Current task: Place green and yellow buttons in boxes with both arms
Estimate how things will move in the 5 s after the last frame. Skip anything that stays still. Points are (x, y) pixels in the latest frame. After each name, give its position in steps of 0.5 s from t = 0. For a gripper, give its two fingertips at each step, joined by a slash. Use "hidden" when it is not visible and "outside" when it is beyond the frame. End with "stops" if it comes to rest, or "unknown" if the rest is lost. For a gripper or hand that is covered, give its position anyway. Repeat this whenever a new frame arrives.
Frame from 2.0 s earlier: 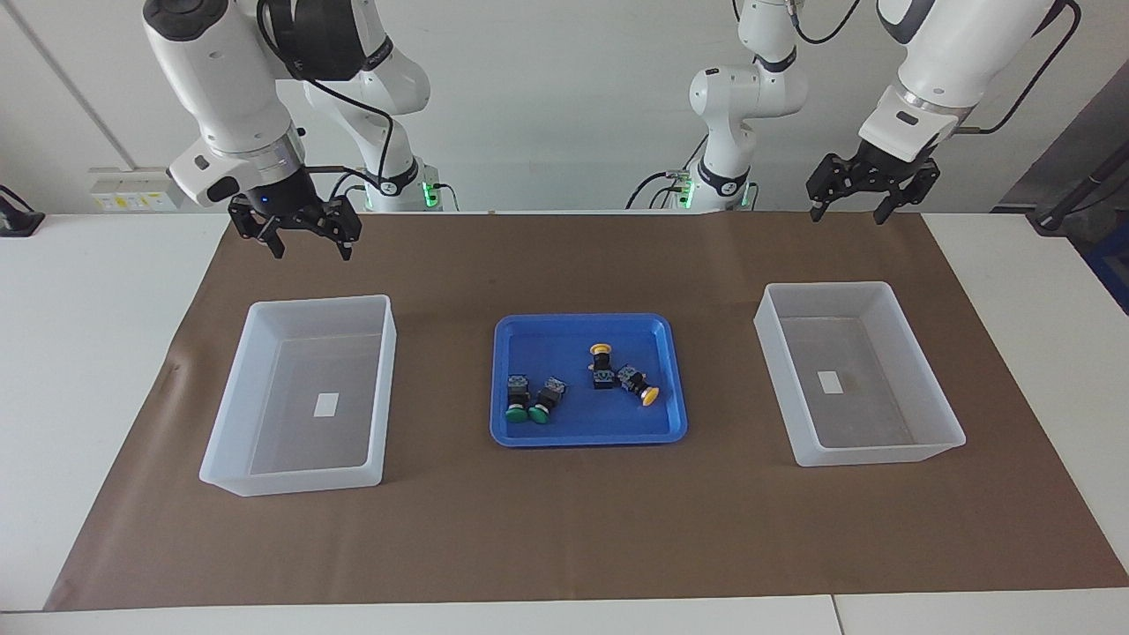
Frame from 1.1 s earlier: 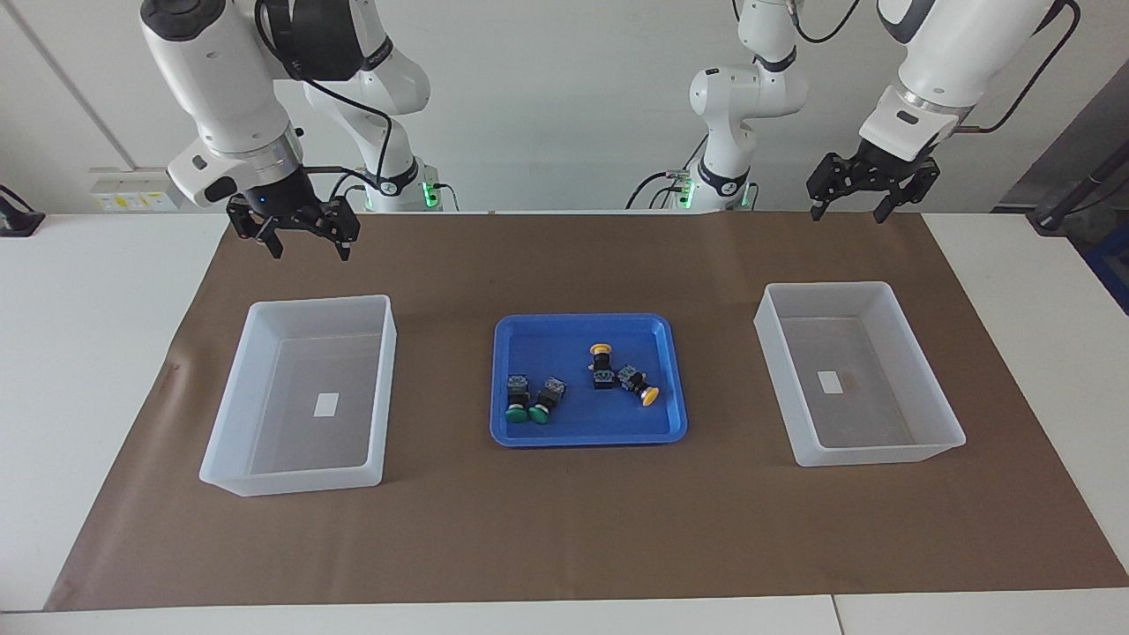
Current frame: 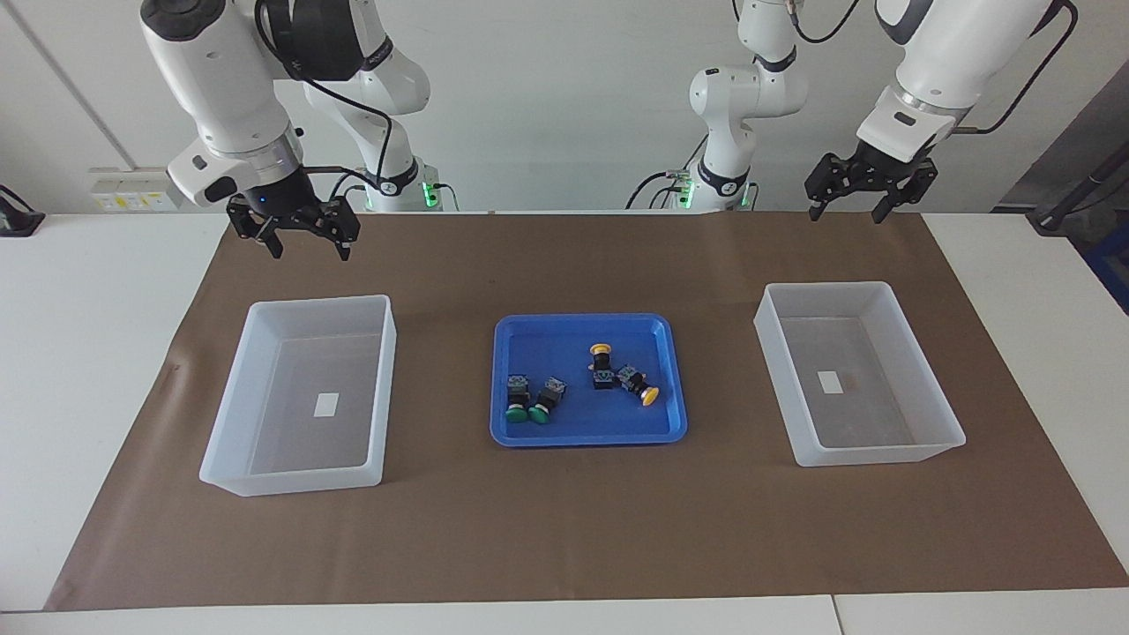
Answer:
green push button: (547, 400) (547, 400) (547, 400) (547, 400) (547, 400) (547, 400) (547, 400) (547, 400) (547, 400) (548, 400) (498, 382)
yellow push button: (639, 385) (639, 385) (639, 385) (639, 385) (639, 385) (639, 385) (639, 385) (639, 385) (639, 385) (640, 383) (671, 379)
robot's left gripper: (817, 216)/(876, 218) (817, 216)/(876, 218) (815, 220)/(874, 221) (809, 234)/(869, 236) (755, 288)/(811, 285) (695, 362)/(734, 341) (648, 399)/(674, 368) (643, 405)/(664, 373) (633, 402)/(652, 374) (635, 397)/(645, 383) (654, 397)/(663, 382)
robot's right gripper: (281, 253)/(343, 256) (281, 253)/(343, 256) (281, 253)/(343, 256) (287, 271)/(348, 276) (375, 328)/(430, 338) (464, 367)/(512, 381) (517, 378)/(562, 394) (530, 384)/(570, 400) (532, 385)/(571, 401) (546, 391)/(565, 398) (504, 370)/(524, 379)

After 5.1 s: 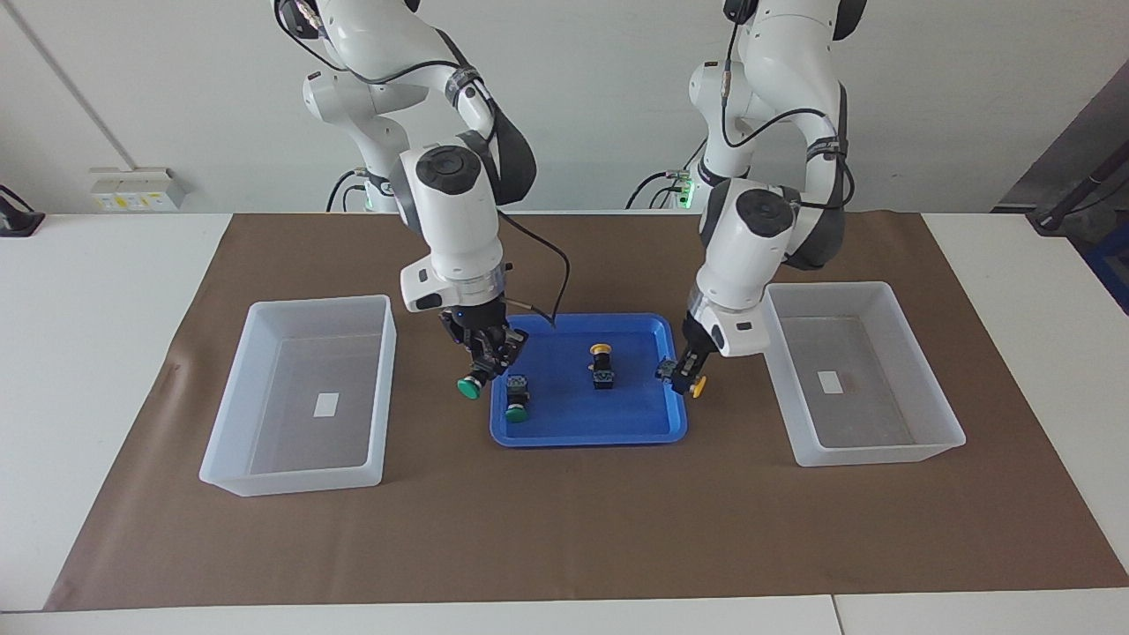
green push button: (478, 374) (397, 383) (346, 403) (295, 423) (303, 440) (312, 446) stops
yellow push button: (683, 377) (812, 360) (834, 365) (857, 370) (843, 387) stops
yellow push button: (602, 365) (602, 365) (602, 365) (602, 365) (602, 365) (602, 365) (602, 365) (602, 365) (602, 365) (604, 367) (635, 369)
robot's left gripper: (679, 391)/(688, 376) (814, 372)/(824, 358) (874, 381)/(887, 372) (854, 380)/(868, 372) (851, 380)/(883, 362) (831, 376)/(870, 362) (706, 368)/(752, 360) (605, 371)/(652, 369) (594, 382)/(638, 379) (590, 380)/(622, 377) (608, 388)/(627, 385)
robot's right gripper: (481, 362)/(501, 371) (394, 367)/(417, 373) (329, 388)/(353, 390) (292, 410)/(315, 410) (294, 431)/(316, 431) (277, 429)/(329, 429) (324, 392)/(382, 392) (432, 384)/(485, 390) (493, 386)/(530, 387) (510, 388)/(543, 390) (505, 394)/(537, 396)

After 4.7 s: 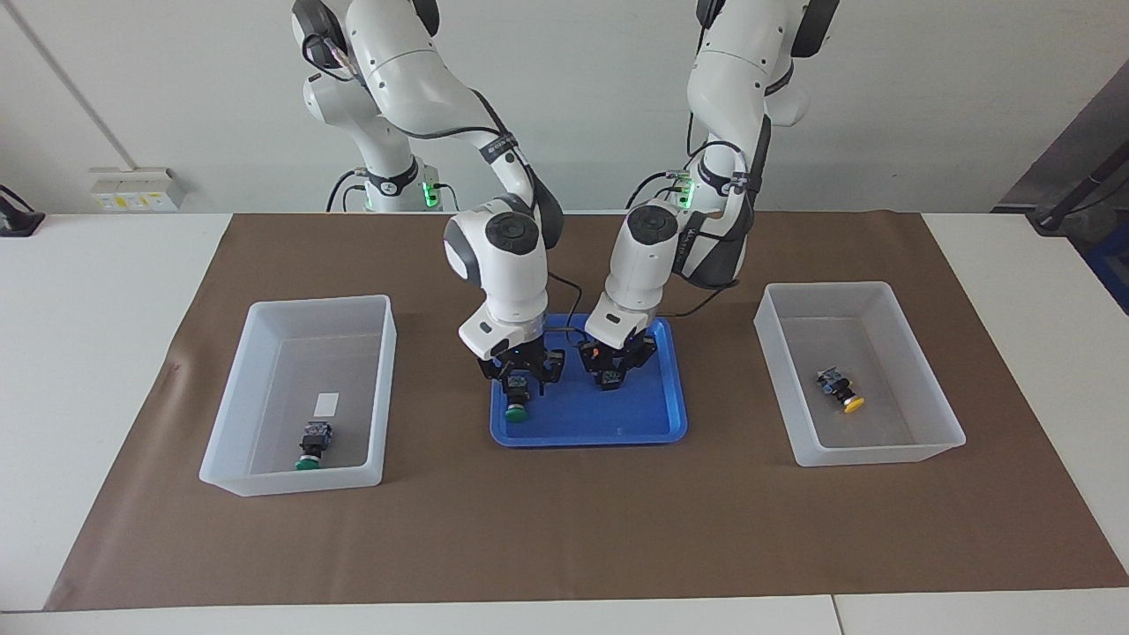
green push button: (517, 399) (521, 401) (524, 403) (524, 404) (525, 407) (480, 389) (386, 384) (305, 395) (288, 426) (284, 442) (284, 450)
yellow push button: (605, 369) (658, 370) (734, 366) (842, 359) (838, 351) (815, 357) (806, 360) stops
robot's left gripper: (599, 383)/(619, 381) (629, 393)/(648, 389) (727, 381)/(745, 373) (849, 380)/(866, 371) (839, 371)/(855, 364) (825, 364)/(847, 359) (832, 365)/(876, 355) (829, 337)/(881, 330) (807, 287)/(865, 284) (829, 237)/(889, 235) (828, 235)/(888, 236)
robot's right gripper: (506, 390)/(540, 392) (507, 395)/(536, 397) (513, 393)/(553, 394) (509, 393)/(551, 398) (517, 396)/(538, 399) (477, 378)/(499, 383) (383, 352)/(407, 355) (296, 381)/(320, 381) (280, 417)/(304, 415) (276, 431)/(301, 429) (272, 441)/(298, 439)

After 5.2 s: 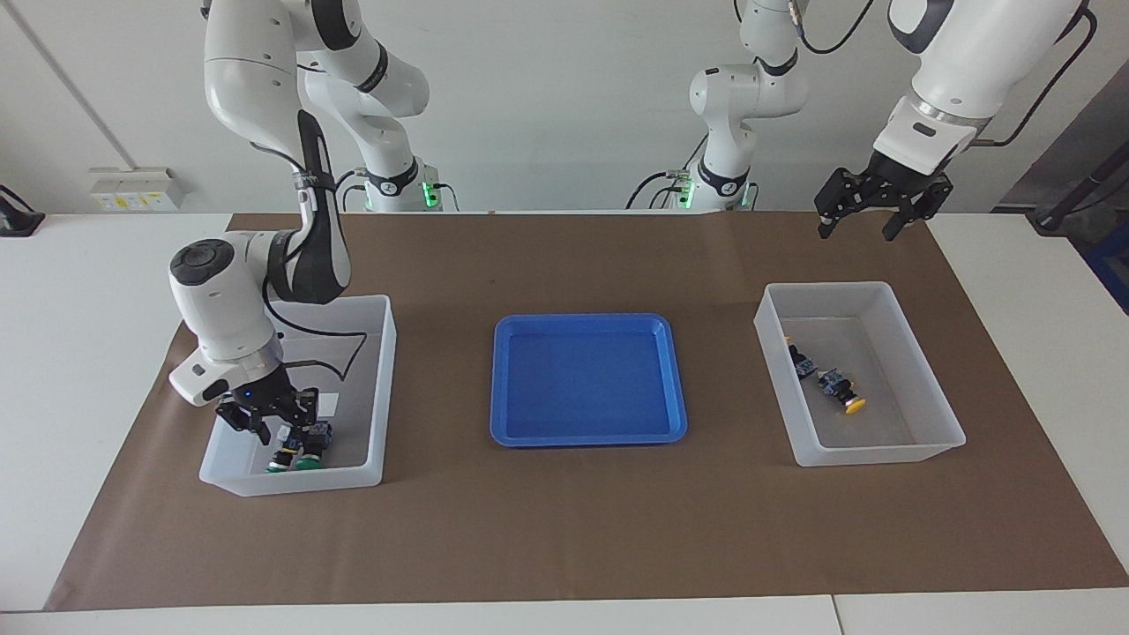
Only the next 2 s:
robot's right gripper: (268, 440)/(302, 438) (256, 430)/(313, 426) (281, 345)/(341, 348) (256, 280)/(319, 284) (264, 267)/(326, 272)

